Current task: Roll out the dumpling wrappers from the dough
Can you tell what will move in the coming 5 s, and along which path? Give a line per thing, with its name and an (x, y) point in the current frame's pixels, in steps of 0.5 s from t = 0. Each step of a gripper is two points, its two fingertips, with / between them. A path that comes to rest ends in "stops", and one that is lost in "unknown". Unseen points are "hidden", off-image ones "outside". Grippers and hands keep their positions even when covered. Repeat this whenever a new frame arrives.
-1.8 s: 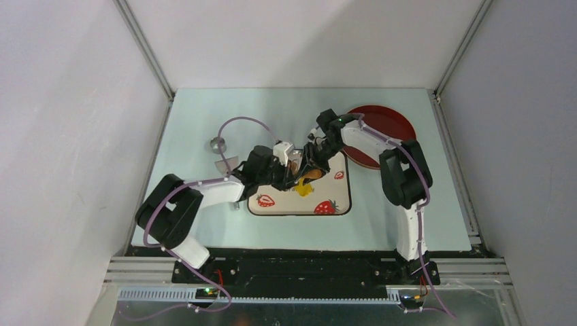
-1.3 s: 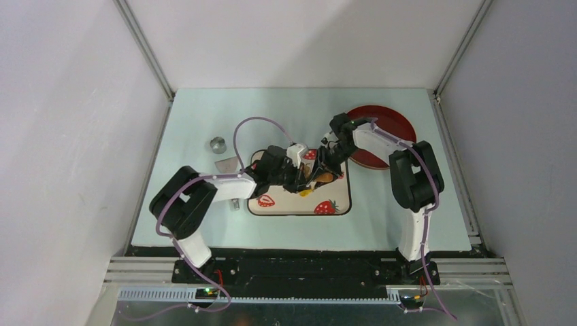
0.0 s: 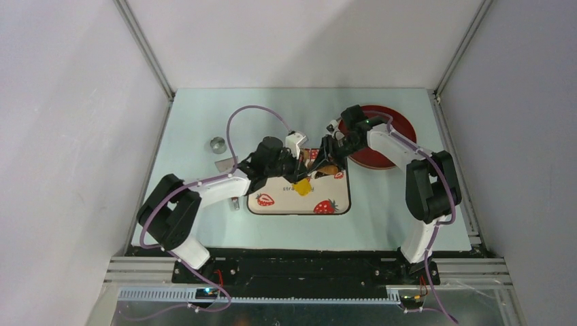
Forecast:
wooden dough roller: (320, 169) (324, 180) (326, 185) (326, 179) (325, 181) (330, 188) (330, 178) (324, 176) (319, 174) (314, 166) (313, 167)
robot's left gripper: (312, 174)/(312, 174) (319, 189)/(319, 189) (320, 193)/(320, 193) (318, 183)/(318, 183) (316, 187)/(316, 187) (322, 197)/(322, 197) (324, 190)/(324, 190) (316, 180)/(316, 180) (313, 184)/(313, 184) (307, 177)/(307, 177) (308, 179)/(308, 179)
robot's right gripper: (309, 172)/(314, 176) (316, 185)/(321, 190) (318, 190)/(323, 194) (316, 182)/(320, 185) (315, 185)/(319, 189) (320, 193)/(324, 197) (322, 187)/(326, 191) (314, 177)/(318, 182) (311, 179)/(314, 184) (303, 172)/(307, 177) (305, 175)/(309, 179)

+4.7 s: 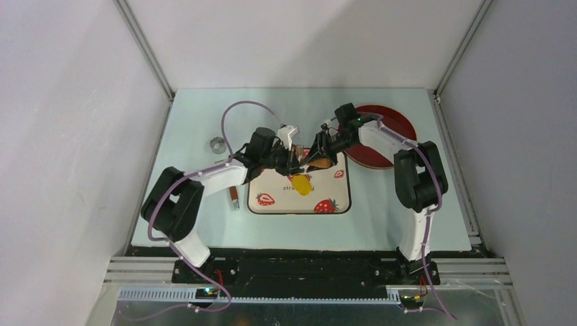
wooden dough roller: (312, 162) (314, 172) (316, 182) (316, 177) (322, 172) (322, 176) (317, 173) (319, 162) (325, 171) (326, 175) (324, 176)
robot's left gripper: (305, 170)/(305, 170) (312, 191)/(312, 191) (308, 190)/(308, 190) (304, 184)/(304, 184) (317, 182)/(317, 182) (315, 185)/(315, 185) (308, 182)/(308, 182) (312, 169)/(312, 169) (315, 181)/(315, 181) (314, 183)/(314, 183) (312, 187)/(312, 187)
robot's right gripper: (301, 166)/(305, 171) (309, 186)/(314, 191) (306, 185)/(310, 190) (302, 180)/(305, 184) (315, 177)/(318, 182) (313, 179)/(316, 185) (306, 175)/(309, 180) (310, 163)/(313, 169) (318, 176)/(320, 182) (320, 176)/(332, 185) (317, 188)/(333, 183)

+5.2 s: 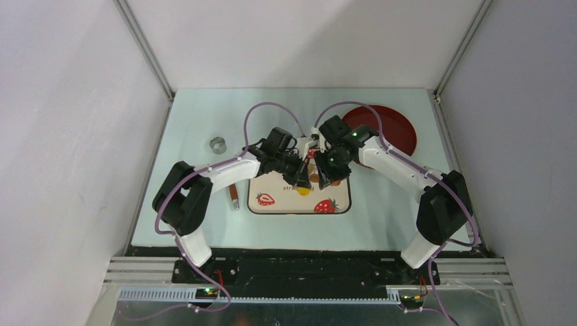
robot's right gripper: (323, 187)/(330, 184) (321, 186)/(327, 184) (320, 185)/(326, 186) (317, 187)/(324, 188) (314, 183)/(320, 185) (315, 173)/(321, 175) (319, 184)/(325, 186) (325, 191)/(331, 193) (326, 184)/(332, 186) (318, 179)/(325, 180) (323, 187)/(330, 188)

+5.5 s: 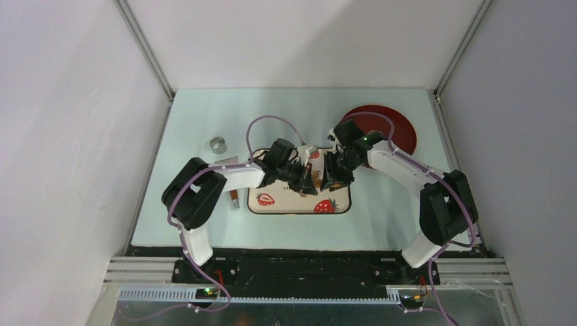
wooden dough roller: (325, 185) (326, 175) (325, 171) (335, 173) (369, 176) (378, 190) (383, 195) (379, 193) (374, 191) stops
robot's left gripper: (317, 193)/(317, 193) (317, 179)/(317, 179) (304, 159)/(318, 167) (280, 135)/(299, 142) (243, 143)/(260, 139) (243, 160)/(259, 153) (248, 158)/(264, 153) (249, 159)/(264, 153) (248, 161)/(264, 155) (243, 163)/(261, 158) (232, 156)/(252, 148)
robot's right gripper: (323, 190)/(330, 191) (323, 177)/(330, 177) (324, 174)/(331, 174) (336, 176)/(343, 177) (369, 183)/(376, 185) (378, 196)/(385, 200) (382, 200)/(388, 205) (380, 195)/(385, 200) (375, 197)/(388, 209) (374, 195)/(389, 211) (365, 196)/(382, 209)

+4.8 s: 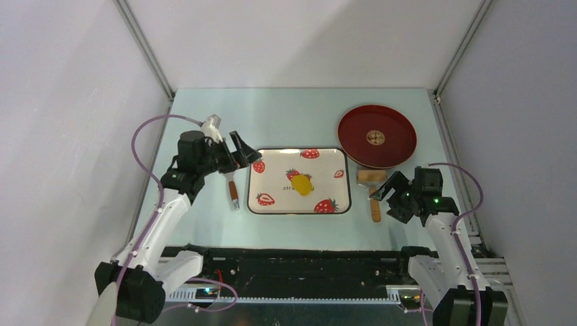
metal ring cutter: hidden hidden (217, 145) (217, 145) (218, 144) (232, 136) (265, 137) (297, 158) (309, 173) (304, 175) (302, 175)
robot's left gripper: (241, 160)/(259, 154) (209, 150)/(229, 138) (198, 147)/(208, 139) (206, 146)/(212, 142) (214, 148)/(215, 147) (212, 140)/(212, 140) (258, 137)/(258, 137) (303, 165)/(303, 165) (302, 171)/(302, 171) (296, 172)/(296, 172) (294, 172)/(294, 172)
robot's right gripper: (371, 196)/(387, 211) (357, 186)/(376, 196) (352, 187)/(372, 195) (351, 187)/(372, 195) (352, 187)/(372, 195) (352, 187)/(372, 195) (354, 185)/(374, 193) (362, 185)/(383, 194) (351, 186)/(370, 194) (312, 165)/(325, 171) (305, 169)/(313, 172)

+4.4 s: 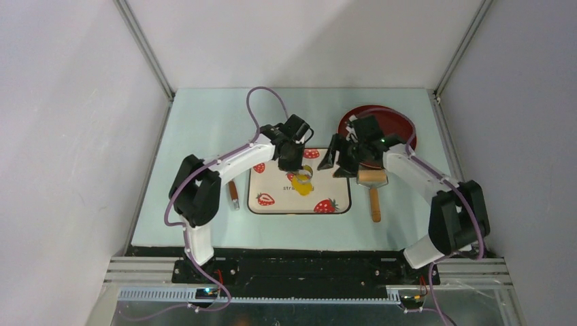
robot's right gripper: (319, 169)/(333, 175) (304, 167)/(314, 171) (308, 174)/(309, 174) (309, 175)/(309, 175) (310, 179)/(310, 179) stops

